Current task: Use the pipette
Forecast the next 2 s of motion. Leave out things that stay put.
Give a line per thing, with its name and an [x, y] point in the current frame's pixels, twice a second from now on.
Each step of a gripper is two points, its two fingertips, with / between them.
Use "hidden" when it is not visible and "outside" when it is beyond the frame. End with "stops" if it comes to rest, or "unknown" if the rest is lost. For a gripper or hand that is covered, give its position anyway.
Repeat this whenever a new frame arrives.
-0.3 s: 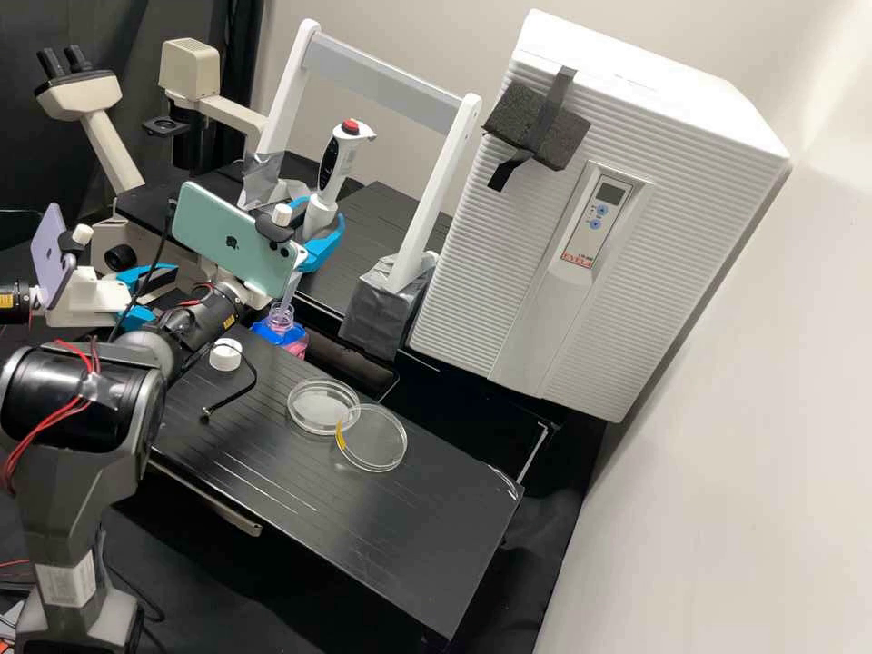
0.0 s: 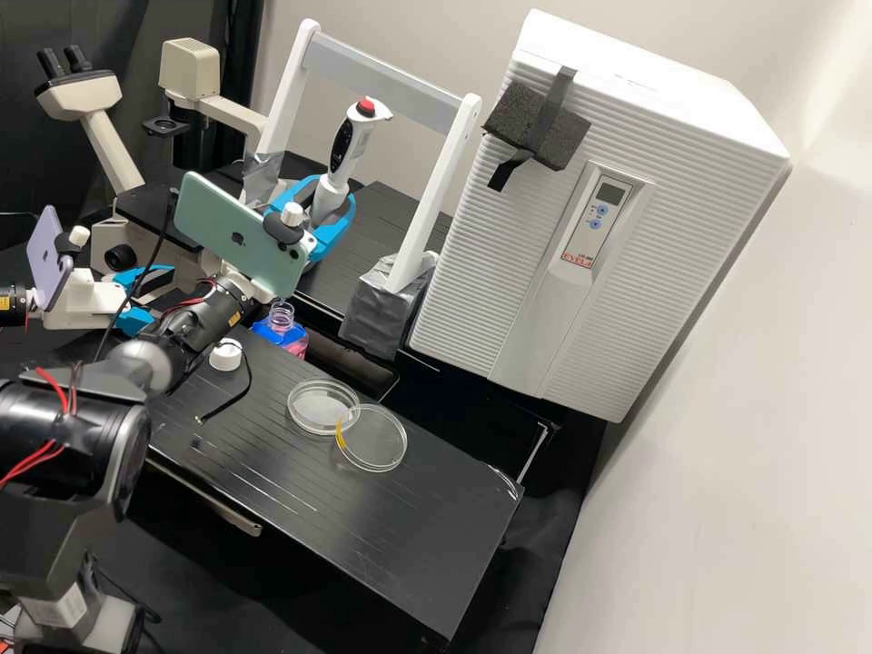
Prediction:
white pipette with red button: [334, 183] [359, 201] [379, 246] [371, 251] [365, 255]
robot's left gripper: [185, 338]/[159, 275] [165, 332]/[151, 277] [148, 337]/[153, 280] stops
robot's right gripper: [351, 206]/[322, 184] [379, 224]/[346, 198] [399, 277]/[366, 250] [382, 279]/[349, 255] [387, 284]/[354, 260]

